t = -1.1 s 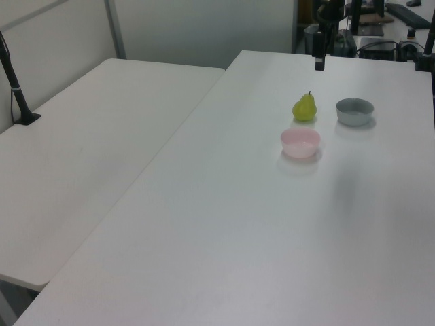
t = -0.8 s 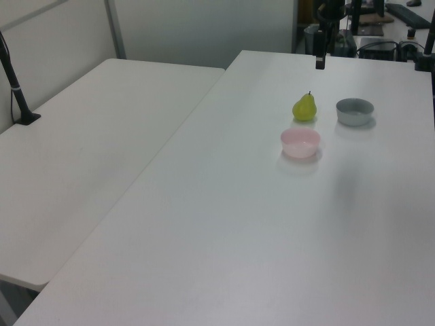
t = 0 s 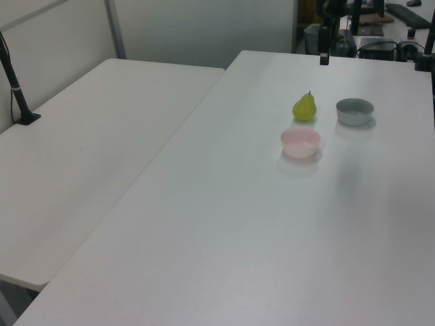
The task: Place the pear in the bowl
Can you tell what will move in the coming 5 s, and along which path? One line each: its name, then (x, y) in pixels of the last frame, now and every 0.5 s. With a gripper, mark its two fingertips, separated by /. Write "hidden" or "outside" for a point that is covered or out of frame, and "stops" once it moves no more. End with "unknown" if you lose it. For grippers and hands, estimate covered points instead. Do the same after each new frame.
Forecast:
green pear: (304, 109) (304, 109) (304, 109) (304, 109) (304, 109) (304, 109) (304, 109) (304, 108) (304, 96) (307, 67) (303, 61)
gripper: (331, 50)/(325, 64) (328, 43)/(321, 56) (328, 46)/(323, 58) (316, 70)/(311, 83) (313, 87)/(308, 100) (311, 99)/(307, 113) (309, 101)/(306, 115) (309, 104)/(306, 115) (308, 98)/(306, 109) (312, 58)/(309, 69) (307, 54)/(304, 65)

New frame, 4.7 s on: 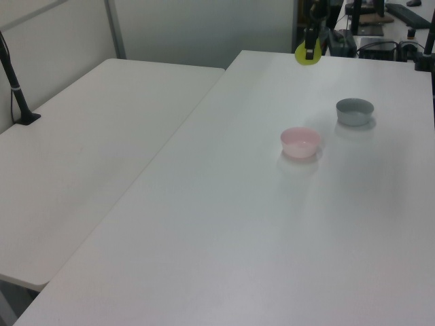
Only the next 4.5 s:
green pear: (308, 52) (299, 68) (304, 81) (309, 99) (304, 120) (302, 130) (303, 135) stops
gripper: (313, 49)/(310, 59) (301, 63)/(298, 74) (310, 78)/(309, 90) (314, 92)/(313, 105) (307, 117)/(306, 130) (305, 124)/(304, 137) (306, 129)/(305, 142) (306, 125)/(304, 142) (302, 95)/(299, 111) (311, 61)/(303, 77)

